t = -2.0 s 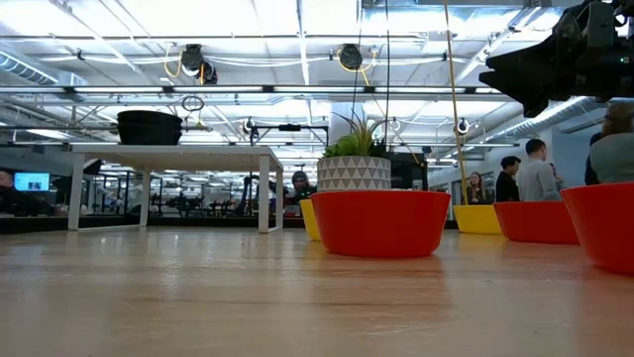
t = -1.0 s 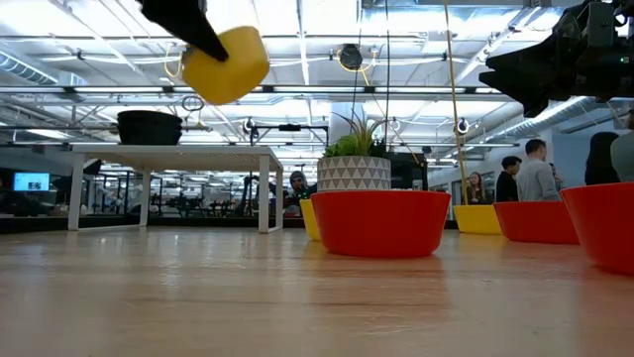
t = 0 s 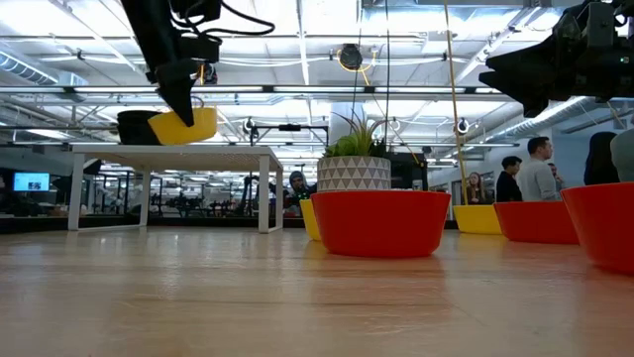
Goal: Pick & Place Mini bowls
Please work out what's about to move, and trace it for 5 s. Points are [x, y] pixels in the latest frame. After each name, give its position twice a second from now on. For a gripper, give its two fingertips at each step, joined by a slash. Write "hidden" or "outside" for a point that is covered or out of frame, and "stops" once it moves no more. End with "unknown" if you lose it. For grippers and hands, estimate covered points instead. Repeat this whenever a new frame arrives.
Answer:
robot's left gripper: [200, 117]/[200, 117] [200, 119]/[200, 119] [200, 119]/[201, 119] [203, 118]/[204, 118] [203, 118]/[204, 118] [201, 118]/[208, 117] [219, 68]/[233, 60] [262, 62]/[269, 43] [305, 127]/[297, 124] [347, 164]/[326, 180] [338, 190]/[328, 200]
robot's right gripper: [490, 71]/[485, 81] [490, 71]/[485, 80] [490, 65]/[485, 75] [491, 58]/[486, 69] [492, 50]/[487, 62] [493, 48]/[487, 60] [486, 15]/[481, 29] [435, 67]/[432, 73] [442, 70]/[437, 78] [452, 66]/[444, 76] [452, 67]/[444, 76]

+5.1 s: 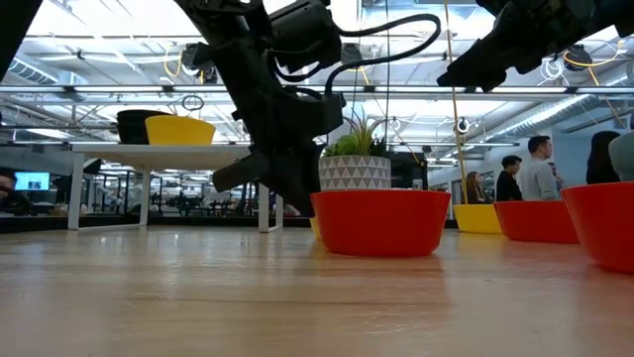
yellow mini bowl: [344, 220] [343, 165] [265, 85] [203, 100] [186, 114] [183, 119] [182, 121] [183, 124] [183, 127] stops
robot's left gripper: [333, 194]/[328, 198] [337, 149]/[336, 149] [271, 57]/[271, 57] [206, 89]/[206, 89] [201, 103]/[201, 103] [196, 105]/[196, 105] [192, 106]/[192, 106] [191, 106]/[194, 107] [193, 104]/[199, 104] [219, 93]/[225, 91] [245, 77]/[251, 73]
robot's right gripper: [452, 67]/[444, 76] [452, 67]/[444, 76] [452, 67]/[444, 76] [452, 68]/[444, 76] [452, 68]/[444, 76] [452, 68]/[444, 76] [452, 68]/[444, 76] [452, 68]/[444, 76] [448, 55]/[441, 67] [587, 53]/[570, 83] outside

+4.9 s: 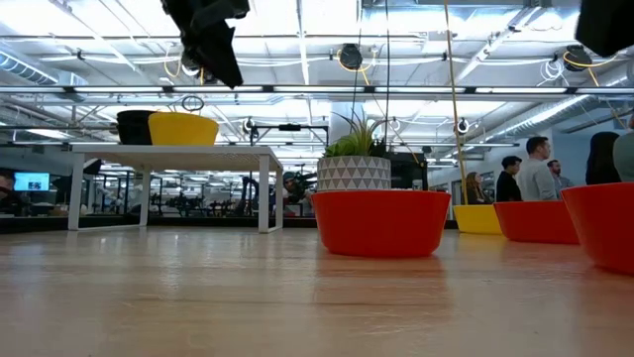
yellow mini bowl: hidden hidden hidden hidden hidden [500, 75] [342, 124] [312, 174] [314, 196] [311, 211] [304, 219]
robot's left gripper: [243, 78]/[250, 74] [245, 77]/[251, 73] [245, 77]/[251, 73] [247, 75]/[252, 69] [248, 70]/[251, 64] [248, 70]/[252, 63] [246, 65]/[250, 56] [246, 63]/[250, 53] [246, 63]/[250, 54] [246, 63]/[250, 54] [265, 71]/[258, 59]
robot's right gripper: outside outside outside outside outside [452, 103]/[452, 103] [339, 136]/[339, 136] [338, 188]/[339, 188] [348, 199]/[348, 199] [345, 195]/[349, 199] [342, 110]/[344, 120]

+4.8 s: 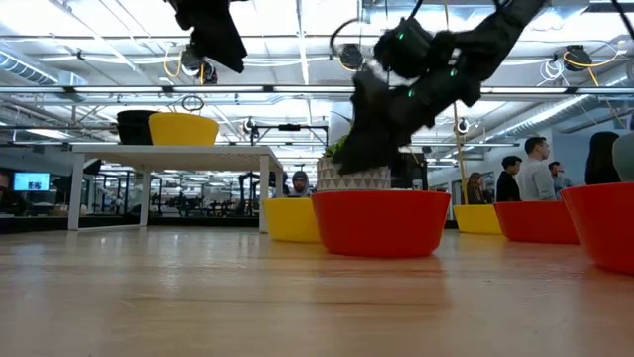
yellow mini bowl: [304, 219] [304, 219] [304, 219] [296, 182] [289, 144] [259, 131] [224, 124] [189, 116] [181, 116] [183, 119] [183, 126]
robot's left gripper: [253, 62]/[254, 47] [276, 115]/[260, 111] [307, 176]/[292, 182] [306, 208]/[295, 214] [298, 144]/[298, 144] [257, 50]/[257, 50] [199, 82]/[199, 82] [199, 103]/[199, 103] [200, 105]/[200, 105] [199, 105]/[201, 105] [200, 98]/[205, 97]
robot's right gripper: [340, 157]/[344, 165] [360, 36]/[355, 48] outside outside outside [419, 4]/[411, 20] [425, 96]/[425, 102] [432, 121]/[435, 124] [438, 130]/[442, 131] [439, 130]/[443, 131] [457, 144]/[461, 143]

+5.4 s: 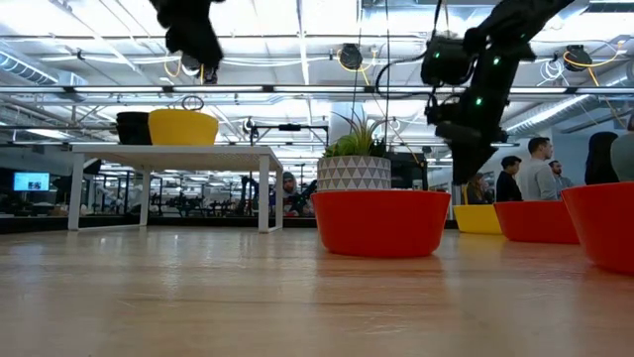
yellow mini bowl: [482, 219] [482, 219] [482, 219] [473, 195] [422, 152] [355, 124] [310, 130] [298, 182] [300, 207] [303, 219] [303, 219]
robot's left gripper: [228, 59]/[231, 48] [241, 8]/outside [240, 2]/outside [239, 3]/outside [239, 3]/outside [239, 3]/outside [238, 2]/outside [238, 1]/outside [238, 1]/outside [239, 1]/outside [260, 49]/[253, 36]
robot's right gripper: [459, 174]/[464, 171] [466, 202]/[473, 197] [477, 206]/[477, 206] [464, 185]/[464, 185] [415, 135]/[415, 135] [363, 86]/[363, 86] [300, 105]/[300, 105] [291, 174]/[291, 174] [311, 193]/[312, 193] [308, 174]/[312, 175] [374, 67]/[372, 78]

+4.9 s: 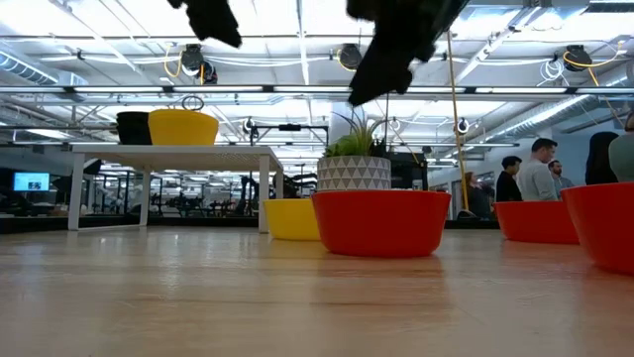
yellow mini bowl: [303, 219] [303, 219] [303, 219] [301, 217] [292, 95] [199, 62] [193, 89] [186, 115] [184, 122] stops
robot's left gripper: [253, 36]/[248, 21] [295, 120]/[283, 119] [316, 194]/[307, 199] [305, 194]/[303, 196] [290, 65]/[290, 65] [207, 40]/[207, 40] [198, 80]/[198, 80] [202, 97]/[202, 97] [200, 94]/[204, 96] [213, 87]/[219, 88] [275, 56]/[278, 42]
robot's right gripper: [363, 90]/[361, 100] [427, 42]/[421, 57] [449, 45]/[441, 63] [449, 40]/[441, 58] [448, 40]/[441, 57] [445, 32]/[437, 49] [436, 10]/[427, 26] [436, 10]/[427, 27] [436, 10]/[427, 27] [435, 83]/[437, 92] [447, 125]/[449, 128]

